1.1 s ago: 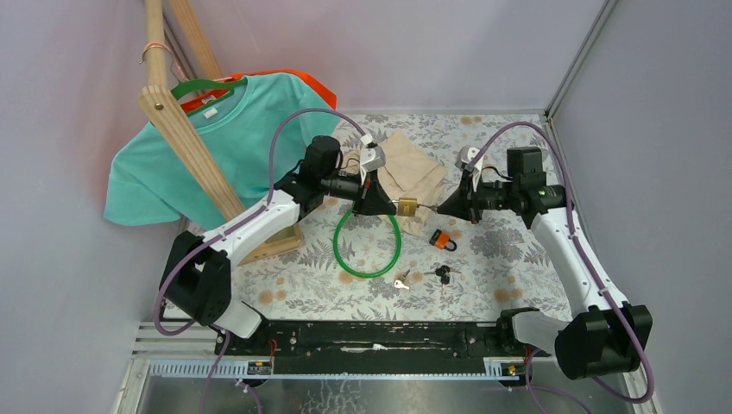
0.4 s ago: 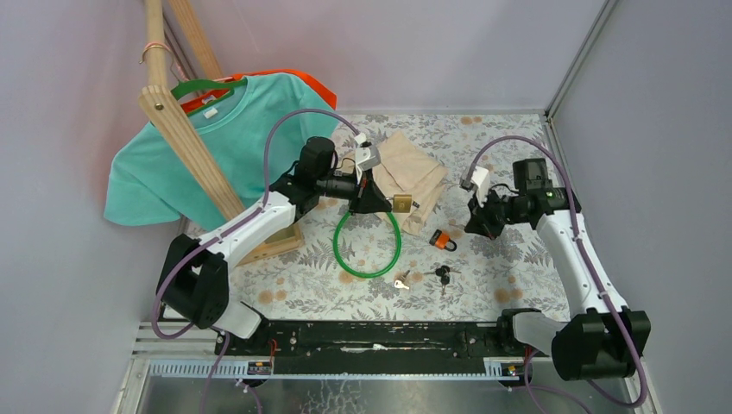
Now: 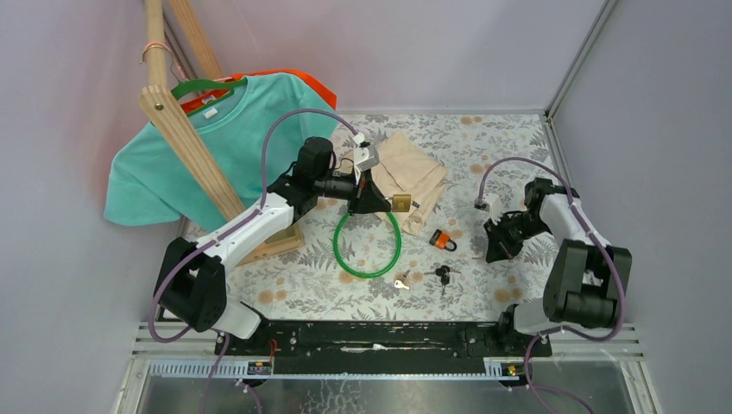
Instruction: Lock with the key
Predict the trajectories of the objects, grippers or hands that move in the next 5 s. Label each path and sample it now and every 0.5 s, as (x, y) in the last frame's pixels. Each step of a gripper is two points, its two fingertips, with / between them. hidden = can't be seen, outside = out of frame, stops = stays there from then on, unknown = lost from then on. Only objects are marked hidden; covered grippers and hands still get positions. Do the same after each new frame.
brass padlock: (398, 204) (398, 204) (398, 204) (399, 205) (399, 208) (399, 208) (417, 204) (438, 209) (459, 222) (475, 232) (481, 239)
robot's left gripper: (392, 206)/(392, 206) (391, 206)/(391, 207) (392, 207)/(392, 207) (393, 208)/(393, 209) (394, 212)/(394, 213) stops
robot's right gripper: (487, 259)/(487, 259) (494, 262)/(501, 256) (473, 221)/(483, 204) (411, 215)/(415, 191) (398, 215)/(398, 209) (399, 215)/(400, 211) (418, 209)/(420, 206) (446, 209)/(448, 206) (468, 222)/(471, 220) (472, 236)/(475, 234) (480, 241)/(483, 240)

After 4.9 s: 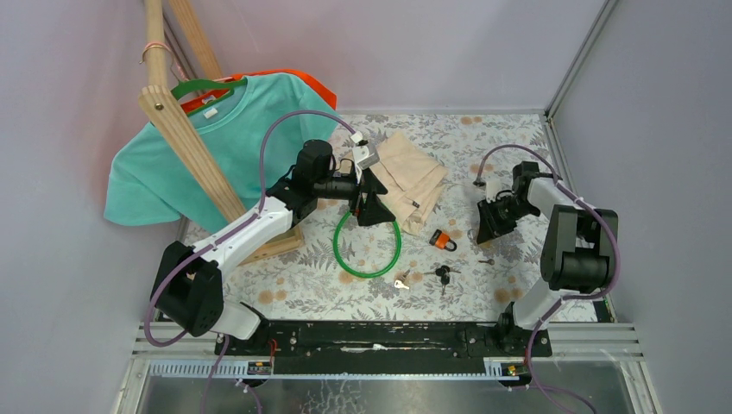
robot's left gripper: (389, 192)/(397, 216) (389, 192)/(397, 216) (389, 192)/(397, 216) (389, 192)/(397, 216) (373, 175)/(391, 196) (334, 144)/(363, 159) (317, 146)/(348, 164) (318, 166)/(346, 187) (320, 177)/(347, 196) (323, 169)/(350, 191) (321, 169)/(349, 191)
robot's right gripper: (480, 241)/(483, 240) (482, 241)/(489, 240) (482, 241)/(490, 239) (486, 239)/(498, 236) (488, 219)/(516, 206) (472, 187)/(501, 172) (481, 179)/(514, 165) (465, 183)/(497, 172) (483, 182)/(518, 174) stops

